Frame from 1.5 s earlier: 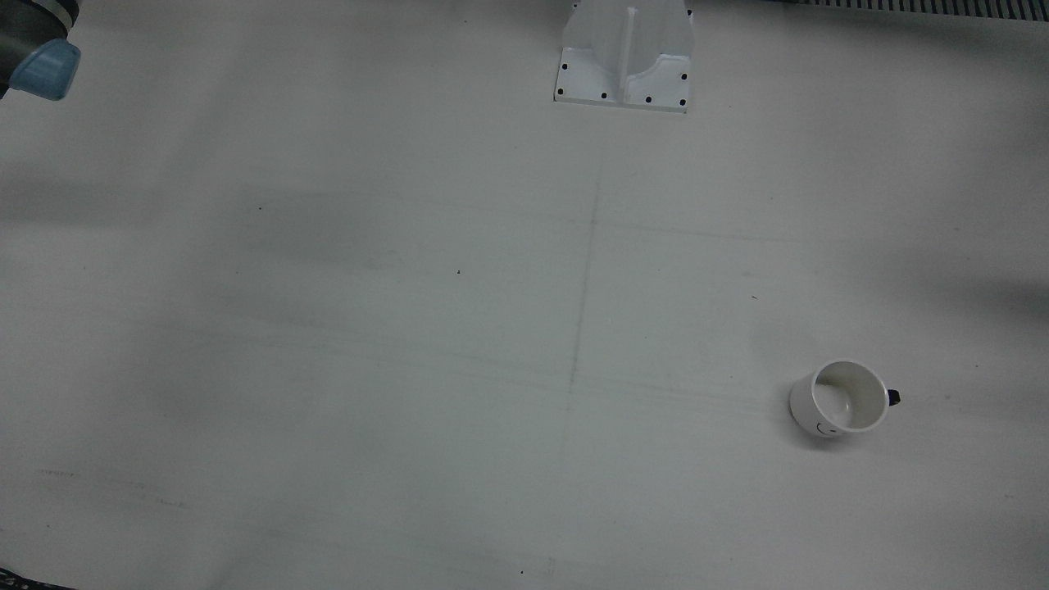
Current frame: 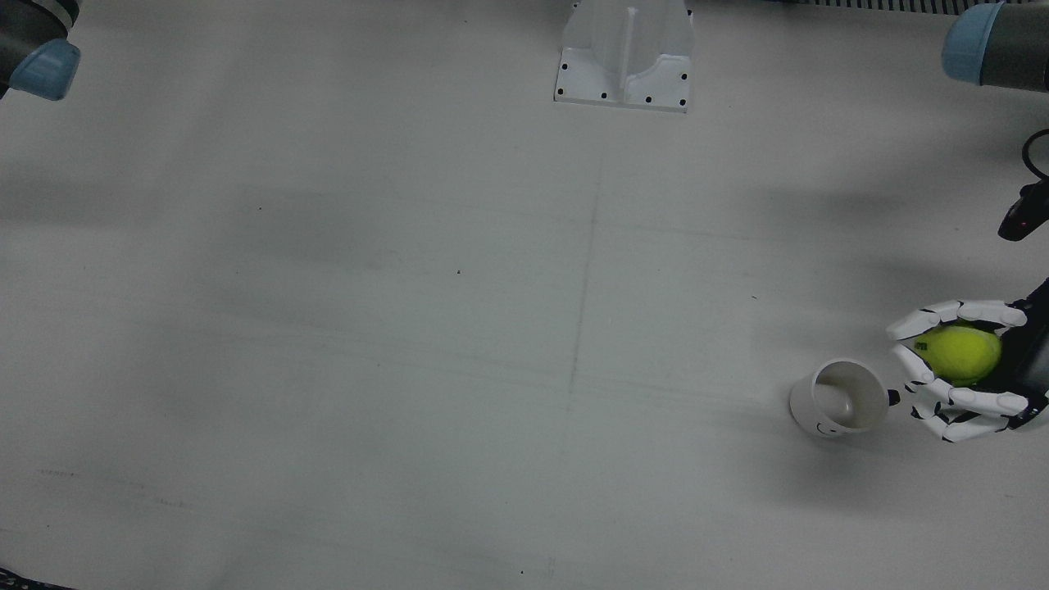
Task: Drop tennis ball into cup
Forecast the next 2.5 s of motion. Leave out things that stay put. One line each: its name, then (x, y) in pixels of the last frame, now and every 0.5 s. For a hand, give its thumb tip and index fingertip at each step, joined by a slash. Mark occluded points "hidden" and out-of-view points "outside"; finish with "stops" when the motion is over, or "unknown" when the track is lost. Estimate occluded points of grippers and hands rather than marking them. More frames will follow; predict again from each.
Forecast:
yellow-green tennis ball: (962, 351) (928, 350) (873, 375) (838, 400) stops
white and black robot hand: (890, 333)/(897, 347) (862, 330)/(868, 346) (852, 330)/(854, 393) (852, 331)/(851, 434) outside outside

